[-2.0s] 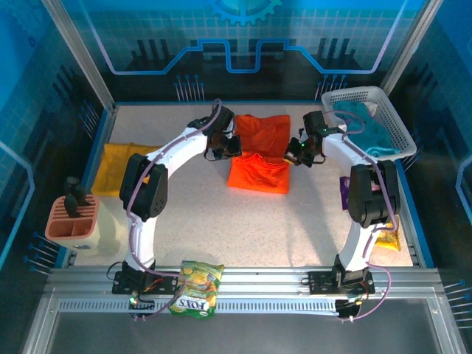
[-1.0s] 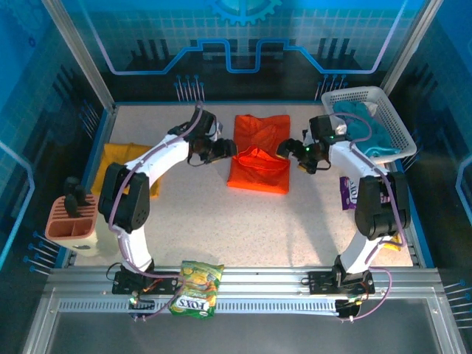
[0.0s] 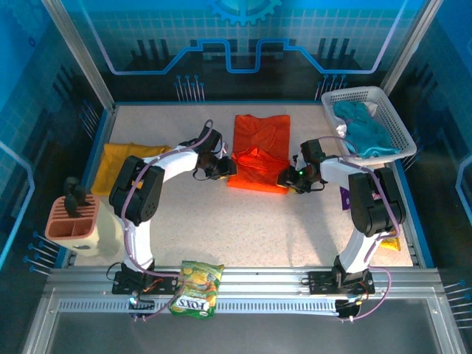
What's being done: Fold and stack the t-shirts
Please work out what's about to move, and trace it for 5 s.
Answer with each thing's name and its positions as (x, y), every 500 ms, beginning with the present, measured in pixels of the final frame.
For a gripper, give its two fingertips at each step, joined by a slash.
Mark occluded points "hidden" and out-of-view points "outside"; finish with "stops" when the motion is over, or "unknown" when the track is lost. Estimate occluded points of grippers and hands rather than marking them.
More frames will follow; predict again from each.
orange-red t-shirt: (260, 154) (260, 154) (259, 156) (261, 164) (264, 170) stops
robot's left gripper: (228, 175)/(235, 174) (232, 175)/(233, 174) (230, 178)/(231, 177) (231, 193)/(231, 193) (228, 181)/(238, 178) (225, 169)/(235, 169) (234, 180)/(244, 177) (249, 154)/(257, 149) (238, 154)/(246, 148) (244, 189)/(253, 184) (243, 191)/(252, 185)
robot's right gripper: (279, 184)/(287, 188) (282, 185)/(283, 185) (283, 187)/(283, 187) (287, 206)/(287, 206) (285, 188)/(303, 192) (290, 179)/(304, 182) (279, 179)/(293, 186) (278, 160)/(290, 170) (282, 155)/(294, 165) (262, 161)/(273, 171) (264, 148)/(275, 158)

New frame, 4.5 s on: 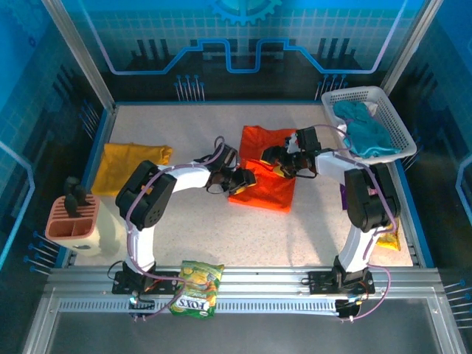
orange-red t-shirt: (265, 168) (264, 167) (263, 167) (263, 167) (263, 167) (263, 167) (264, 167) (265, 169) (260, 185) (258, 188) (258, 181)
robot's left gripper: (245, 188)/(254, 183) (243, 191)/(252, 186) (239, 179)/(250, 174) (225, 200)/(236, 196) (226, 204)/(237, 199) (227, 204)/(236, 199) (230, 202)/(236, 200) (235, 203)/(236, 202) (232, 225)/(232, 225) (228, 221)/(229, 220) (228, 192)/(230, 191)
robot's right gripper: (261, 160)/(273, 170) (265, 149)/(275, 159) (275, 164)/(286, 171) (287, 208)/(297, 213) (284, 208)/(293, 213) (282, 205)/(290, 209) (284, 203)/(288, 205) (286, 205)/(286, 205) (290, 218)/(290, 218) (292, 217)/(292, 217) (286, 190)/(286, 190)

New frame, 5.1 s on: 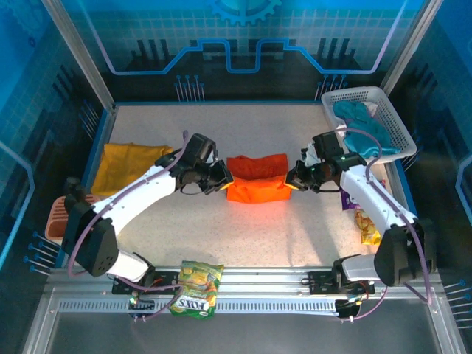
orange-red t-shirt: (257, 179) (258, 176) (258, 171) (258, 167) (259, 165) (259, 165) (258, 167) (258, 168) stops
robot's left gripper: (230, 183)/(232, 182) (233, 165)/(234, 164) (232, 157)/(234, 155) (231, 155)/(234, 152) (227, 149)/(232, 144) (244, 158)/(250, 151) (259, 169)/(265, 163) (244, 181)/(250, 175) (230, 182)/(236, 176) (239, 153)/(246, 146) (244, 158)/(251, 153)
robot's right gripper: (286, 183)/(286, 183) (284, 169)/(284, 169) (281, 158)/(281, 158) (277, 150)/(278, 151) (271, 136)/(284, 147) (272, 140)/(285, 155) (262, 148)/(271, 166) (262, 155)/(272, 172) (267, 161)/(278, 178) (265, 138)/(276, 155) (259, 129)/(270, 145)

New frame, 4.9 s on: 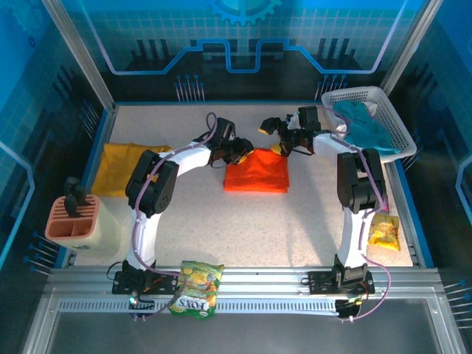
orange-red t-shirt: (257, 170) (257, 169) (258, 168) (259, 167) (259, 167) (259, 167) (260, 167) (260, 167) (260, 167) (254, 167) (236, 166)
robot's left gripper: (245, 156)/(252, 150) (238, 154)/(245, 148) (235, 151)/(241, 145) (229, 155)/(235, 149) (213, 155)/(222, 147) (214, 162)/(226, 157) (223, 168)/(236, 165) (228, 168)/(240, 165) (232, 169)/(241, 167) (239, 169)/(239, 169) (214, 158)/(215, 158)
robot's right gripper: (259, 131)/(270, 147) (263, 124)/(273, 139) (259, 134)/(269, 149) (263, 134)/(271, 150) (266, 132)/(275, 148) (273, 137)/(291, 147) (286, 158)/(309, 163) (288, 163)/(309, 170) (289, 162)/(309, 170) stops

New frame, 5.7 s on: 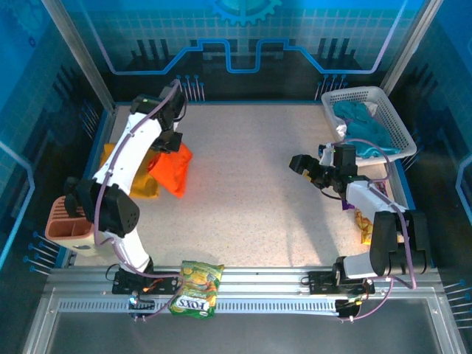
orange-red t-shirt: (169, 167) (157, 166) (146, 165) (140, 167) (136, 169) (132, 171) (129, 172) stops
robot's left gripper: (163, 150)/(164, 151) (145, 146)/(146, 146) (138, 146)/(139, 146) (132, 147)/(133, 147) (124, 150)/(125, 150) (113, 146)/(126, 150) (100, 143)/(128, 150) (142, 139)/(171, 145) (157, 172)/(182, 174) (158, 166)/(183, 168) (152, 165)/(177, 164)
robot's right gripper: (290, 164)/(304, 174) (289, 163)/(301, 173) (289, 163)/(301, 174) (288, 163)/(300, 174) (288, 164)/(300, 175) (287, 165)/(299, 176) (287, 166)/(299, 176) (293, 160)/(310, 169) (305, 165)/(328, 168) (309, 173)/(334, 172) (307, 165)/(332, 163)

